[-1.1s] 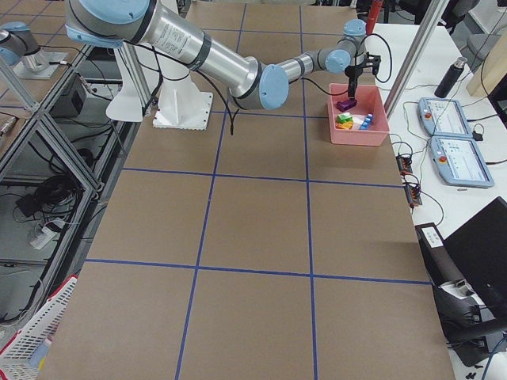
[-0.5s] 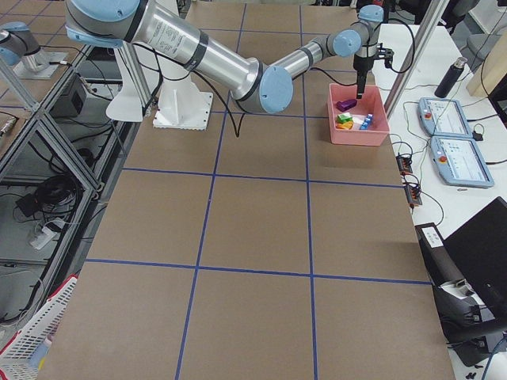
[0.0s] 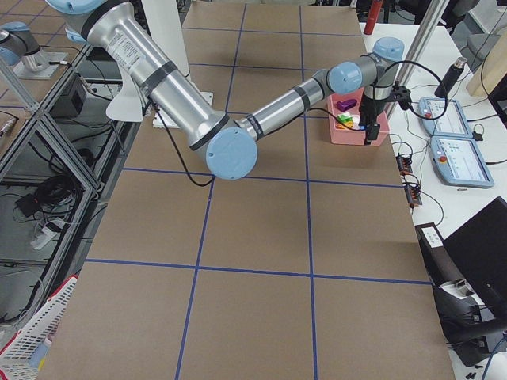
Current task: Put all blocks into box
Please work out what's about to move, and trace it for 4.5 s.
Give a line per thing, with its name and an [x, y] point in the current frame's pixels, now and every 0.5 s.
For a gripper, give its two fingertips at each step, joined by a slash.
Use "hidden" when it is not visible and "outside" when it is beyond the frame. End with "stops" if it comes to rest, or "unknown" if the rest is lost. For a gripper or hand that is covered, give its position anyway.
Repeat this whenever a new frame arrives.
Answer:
robot's right gripper: [361, 126]/[366, 143] [323, 181]/[333, 202] [278, 216]/[285, 240] [254, 229]/[259, 255] [250, 231]/[253, 257] [250, 231]/[253, 257] [252, 223]/[255, 249] [254, 218]/[257, 244] [256, 213]/[258, 239] [255, 213]/[257, 239]

